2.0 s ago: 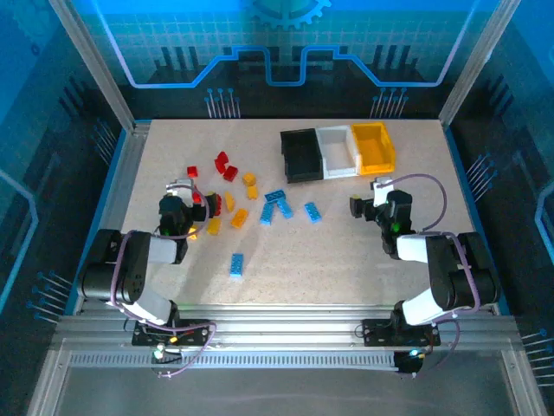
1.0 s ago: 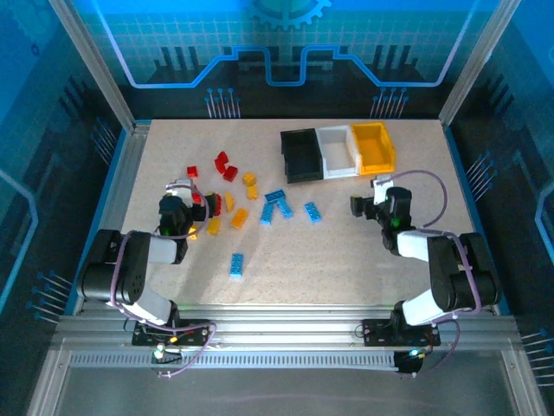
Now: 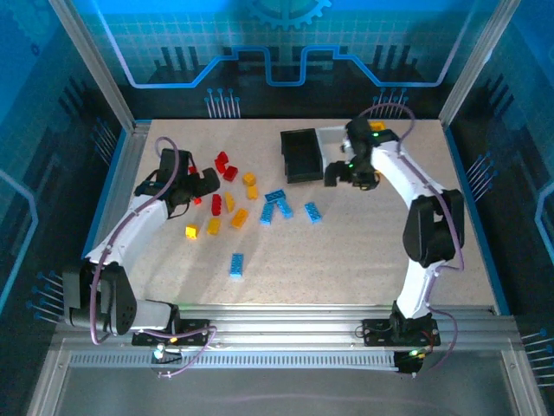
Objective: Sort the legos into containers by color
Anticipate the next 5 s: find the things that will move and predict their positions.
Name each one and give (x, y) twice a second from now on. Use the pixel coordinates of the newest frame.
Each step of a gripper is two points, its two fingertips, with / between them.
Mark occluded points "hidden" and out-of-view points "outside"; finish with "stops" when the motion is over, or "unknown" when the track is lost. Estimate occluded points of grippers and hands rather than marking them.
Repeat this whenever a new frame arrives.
blue lego brick: (313, 211) (313, 211) (313, 211) (313, 211) (319, 206) (352, 164) (365, 152) (370, 150) (363, 152) (333, 170) (334, 162)
small yellow lego brick: (249, 179) (249, 179) (249, 179) (249, 179) (249, 179) (249, 179) (249, 179) (249, 179) (248, 179) (241, 178) (236, 177)
black container: (302, 155) (302, 155) (302, 155) (302, 155) (302, 155) (302, 155) (301, 154) (301, 154) (294, 154) (264, 159) (261, 159)
white container: (338, 152) (338, 152) (338, 152) (338, 152) (338, 152) (338, 152) (337, 150) (336, 150) (329, 150) (301, 161) (298, 163)
yellow container: (373, 148) (373, 148) (373, 148) (373, 148) (373, 148) (373, 148) (372, 145) (372, 144) (365, 146) (339, 163) (335, 167)
robot's left gripper: (182, 191)/(211, 180) (197, 210)/(223, 198) (197, 213)/(223, 201) (196, 215)/(222, 203) (199, 216)/(224, 203) (208, 212)/(232, 198) (209, 214)/(233, 199) (211, 217)/(234, 203) (212, 218)/(235, 203) (212, 227)/(235, 210) (211, 225)/(234, 208)
robot's right gripper: (331, 185)/(357, 187) (307, 225)/(329, 216) (307, 226)/(324, 219) (309, 220)/(321, 215) (312, 215)/(320, 212) (354, 165)/(363, 165) (362, 155)/(370, 156) (367, 149)/(375, 151) (362, 149)/(369, 152) (329, 172)/(337, 174) (329, 163)/(338, 165)

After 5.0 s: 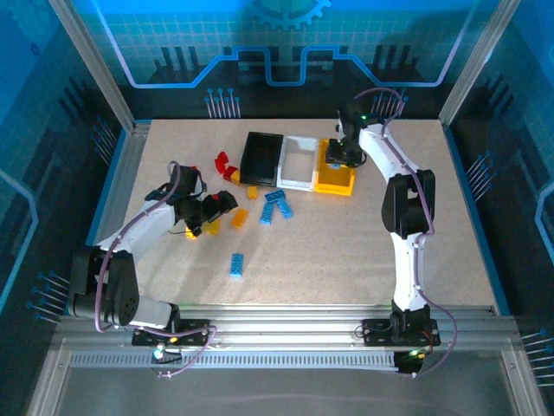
blue lego brick: (236, 265) (236, 265) (236, 265) (236, 265) (236, 265) (236, 265) (236, 265) (238, 262) (243, 256) (248, 249) (293, 200)
robot's left gripper: (211, 225)/(234, 208) (210, 225)/(233, 208) (208, 227)/(233, 212) (207, 239)/(233, 226) (210, 251)/(238, 241) (207, 266)/(236, 256) (217, 274)/(241, 271) (227, 268)/(246, 267) (230, 268)/(239, 268) (246, 250)/(255, 250) (293, 199)/(301, 197)
robot's right gripper: (329, 163)/(338, 165) (327, 170)/(341, 172) (324, 173)/(343, 175) (318, 207)/(340, 207) (314, 229)/(336, 229) (306, 239)/(328, 237) (303, 246)/(324, 243) (305, 246)/(326, 243) (309, 239)/(330, 238) (333, 227)/(353, 233) (347, 242)/(366, 251)

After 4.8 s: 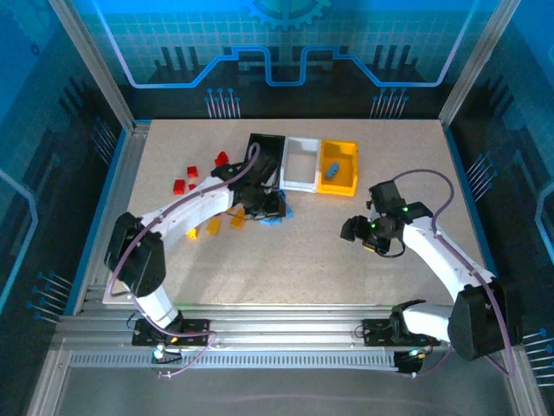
blue lego brick: (274, 214) (322, 179) (341, 168) (341, 171) (341, 173) (341, 175) hidden hidden hidden hidden (341, 175)
robot's left gripper: (272, 216)/(281, 215) (319, 182)/(327, 180) (338, 171)/(345, 167) (338, 170)/(346, 165) (334, 169)/(350, 161) (329, 165)/(349, 158) (300, 166)/(322, 161) (259, 174)/(282, 168) (216, 200)/(244, 192) (202, 212)/(230, 204) (200, 215)/(227, 206)
robot's right gripper: (345, 236)/(364, 245) (348, 242)/(367, 251) (348, 243)/(367, 252) (347, 242)/(366, 252) (348, 242)/(367, 251) (349, 243)/(369, 253) (351, 228)/(371, 238) (331, 193)/(351, 199) (287, 209)/(306, 205) (276, 213)/(294, 207) (281, 211)/(294, 207)

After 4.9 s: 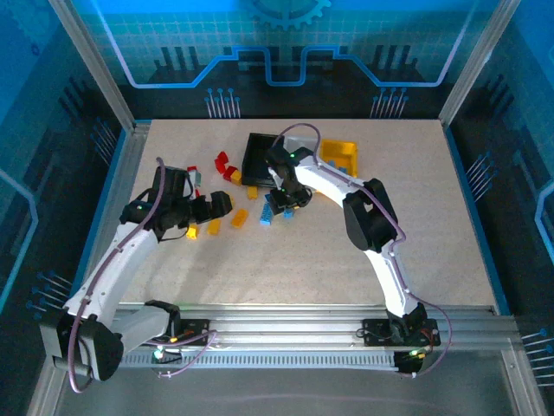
blue lego brick: (284, 208) (290, 215) (297, 222) (311, 209) (330, 183) (344, 159) (339, 155) (331, 161) (327, 166) stops
robot's left gripper: (200, 214)/(227, 205) (201, 214)/(227, 203) (202, 221)/(228, 208) (210, 221)/(233, 205) (216, 223)/(238, 206) (215, 218)/(237, 201) (214, 218)/(237, 201) (215, 213)/(238, 196) (213, 219)/(235, 202) (227, 230)/(255, 222) (245, 224)/(275, 228)
robot's right gripper: (279, 213)/(293, 208) (284, 211)/(292, 209) (291, 224)/(297, 221) (308, 225)/(315, 224) (331, 190)/(338, 191) (338, 158)/(344, 160) (332, 153)/(337, 155) (331, 156)/(339, 159) (335, 160)/(348, 165) (324, 200)/(342, 203) (345, 217)/(362, 221)

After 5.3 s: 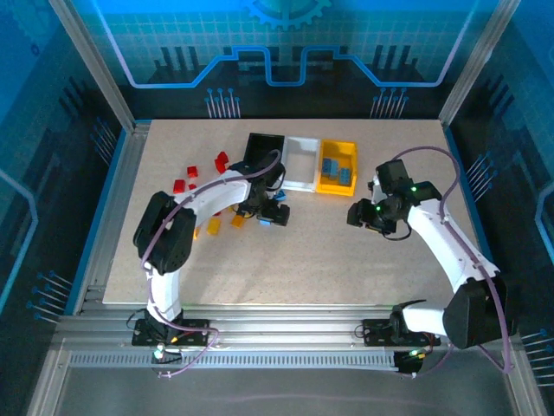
blue lego brick: (267, 213) (267, 213) (267, 213) (267, 213) (267, 213) (262, 213) (290, 195) (318, 177) (340, 163) (343, 156) (344, 155)
robot's left gripper: (253, 216)/(280, 222) (257, 213)/(280, 220) (257, 216)/(279, 222) (257, 217)/(277, 222) (257, 219)/(272, 222) (258, 219)/(266, 220) (282, 204)/(290, 204) (323, 173)/(329, 170) (336, 169)/(345, 163) stops
robot's right gripper: (351, 221)/(367, 227) (353, 222)/(367, 227) (351, 223)/(365, 228) (350, 223)/(364, 228) (346, 227)/(360, 232) (339, 220)/(352, 224) (340, 238)/(354, 243) (334, 253)/(348, 257) (339, 249)/(353, 252) (341, 246)/(356, 250) (343, 253)/(358, 257)

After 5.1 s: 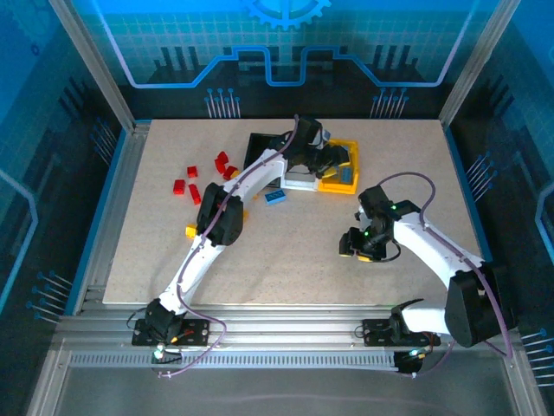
long yellow lego brick: (239, 218) (239, 218) (239, 218) (239, 218) (239, 218) (240, 218) (243, 218) (254, 218) (285, 208) (301, 167) (299, 165)
robot's left gripper: (335, 171)/(347, 163) (307, 160)/(322, 154) (261, 180)/(280, 175) (200, 200)/(227, 188) (190, 217)/(218, 205) (184, 229)/(213, 217) (180, 235)/(209, 223) (183, 240)/(210, 226) (192, 232)/(218, 216) (196, 229)/(221, 213) (184, 242)/(212, 225)
robot's right gripper: (343, 253)/(358, 257) (341, 248)/(356, 253) (313, 240)/(329, 243) (247, 220)/(268, 220) (234, 226)/(254, 227) (232, 223)/(251, 225) (233, 221)/(250, 223) (246, 223)/(255, 223) (277, 218)/(286, 218) (291, 165)/(300, 167) (288, 169)/(304, 172)

